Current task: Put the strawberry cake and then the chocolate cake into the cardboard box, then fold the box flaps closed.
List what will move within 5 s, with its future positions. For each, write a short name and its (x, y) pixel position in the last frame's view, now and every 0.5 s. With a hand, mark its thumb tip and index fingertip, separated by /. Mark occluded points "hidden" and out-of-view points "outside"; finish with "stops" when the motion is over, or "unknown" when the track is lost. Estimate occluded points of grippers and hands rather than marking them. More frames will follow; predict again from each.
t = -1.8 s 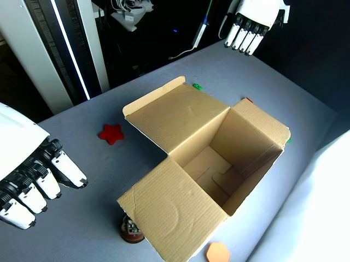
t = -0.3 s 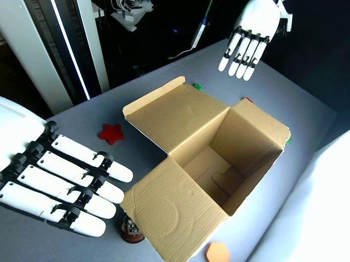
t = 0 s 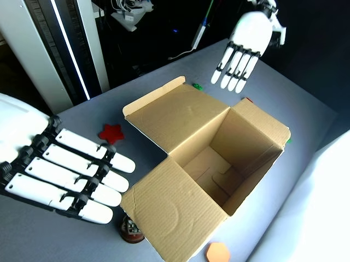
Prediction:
strawberry cake: hidden hidden hidden hidden hidden hidden hidden hidden (259, 102) (270, 89) (268, 81)
left robot hand: (77, 165)/(134, 168) (77, 158)/(136, 158) (74, 170)/(132, 173) (71, 173)/(128, 177) (69, 175)/(125, 180) (70, 173)/(127, 177) (70, 173)/(127, 178) (71, 171)/(128, 176) stops
right robot hand: (228, 63)/(213, 83) (228, 83)/(217, 103) (229, 96)/(225, 111) (232, 106)/(233, 119) (235, 114)/(239, 127) (237, 118)/(241, 129) (237, 119)/(241, 129) (236, 113)/(237, 124) (248, 101)/(249, 113) (262, 87)/(261, 100) (260, 79)/(253, 91)

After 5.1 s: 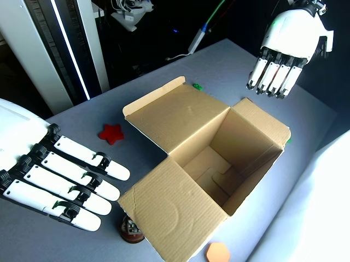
strawberry cake: (267, 80) (254, 91) (238, 106) (232, 118) (232, 128) (233, 138) (213, 171) (216, 179) (216, 182) stops
left robot hand: (72, 171)/(129, 176) (72, 171)/(128, 176) (71, 171)/(128, 177) (72, 171)/(128, 177) (73, 170)/(129, 176) (74, 169)/(130, 175) (71, 177)/(127, 183) (61, 211)/(116, 222) (81, 215)/(127, 237) (111, 212)/(148, 235) (126, 212)/(158, 248)
right robot hand: (259, 78)/(251, 89) (247, 88)/(232, 100) (231, 101)/(212, 114) (225, 111)/(204, 127) (226, 120)/(205, 138) (227, 128)/(206, 150) (236, 125)/(219, 153) (244, 106)/(233, 138) (238, 75)/(241, 111) (227, 59)/(232, 94) (220, 57)/(227, 92)

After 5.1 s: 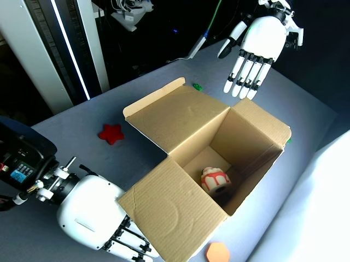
strawberry cake: (216, 182) (216, 182) (216, 182) (216, 182) (216, 182) (216, 182) (216, 182) (218, 183) (222, 187) hidden (213, 176)
chocolate cake: hidden hidden hidden (90, 225) (77, 205) (131, 167) hidden hidden hidden hidden (188, 175)
left robot hand: (129, 213)/(160, 252) (126, 217)/(146, 238) (112, 218)/(131, 236) (82, 215)/(104, 238) (66, 189)/(92, 221) (128, 149)/(162, 166) (179, 145)/(207, 153) (223, 140)/(250, 143) (227, 139)/(272, 144) (193, 153)/(253, 164) (140, 177)/(201, 205)
right robot hand: (219, 57)/(226, 92) (207, 58)/(209, 92) (205, 59)/(206, 93) (206, 59)/(206, 93) (211, 62)/(214, 96) (216, 68)/(223, 102) (219, 72)/(229, 106) (222, 75)/(234, 110) (222, 78)/(235, 112) (223, 80)/(239, 110) (230, 82)/(250, 108)

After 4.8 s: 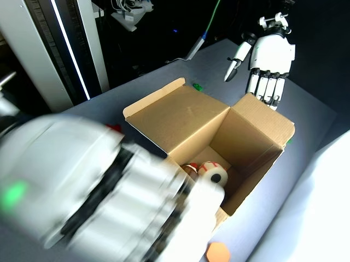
cardboard box: (203, 162) (204, 161) (203, 162) (201, 162) (203, 156) (207, 150) (208, 151) (207, 150) (207, 148) (207, 148) (205, 140)
left robot hand: (150, 172)/(222, 192) (124, 185)/(170, 226) (110, 189)/(140, 237) (118, 174)/(152, 223) (131, 154)/(171, 201) (145, 136)/(191, 165) (147, 137)/(193, 163) (135, 153)/(181, 194) (87, 161)/(122, 241) (95, 152)/(133, 219) (96, 153)/(136, 217)
right robot hand: (226, 81)/(246, 106) (235, 82)/(257, 110) (237, 84)/(257, 116) (221, 90)/(234, 127) (213, 96)/(219, 133) (222, 95)/(229, 130) (237, 84)/(251, 118) (226, 77)/(231, 107) (200, 75)/(201, 95) (176, 78)/(179, 95) (186, 62)/(191, 82)

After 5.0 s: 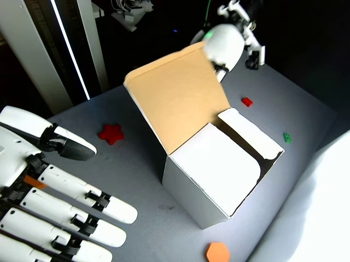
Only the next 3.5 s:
cardboard box: (205, 140) (217, 156) (223, 165) stops
left robot hand: (96, 153)/(136, 217) (96, 153)/(136, 217) (96, 153)/(136, 218) (97, 152)/(137, 216) (97, 151)/(137, 214) (97, 149)/(123, 204) (95, 151)/(98, 185) (90, 162)/(89, 183)
right robot hand: (186, 62)/(191, 82) (204, 77)/(209, 107) (223, 101)/(231, 139) (227, 110)/(238, 150) (228, 97)/(239, 134) (223, 65)/(232, 95) (210, 47)/(215, 65) (203, 36)/(203, 46)

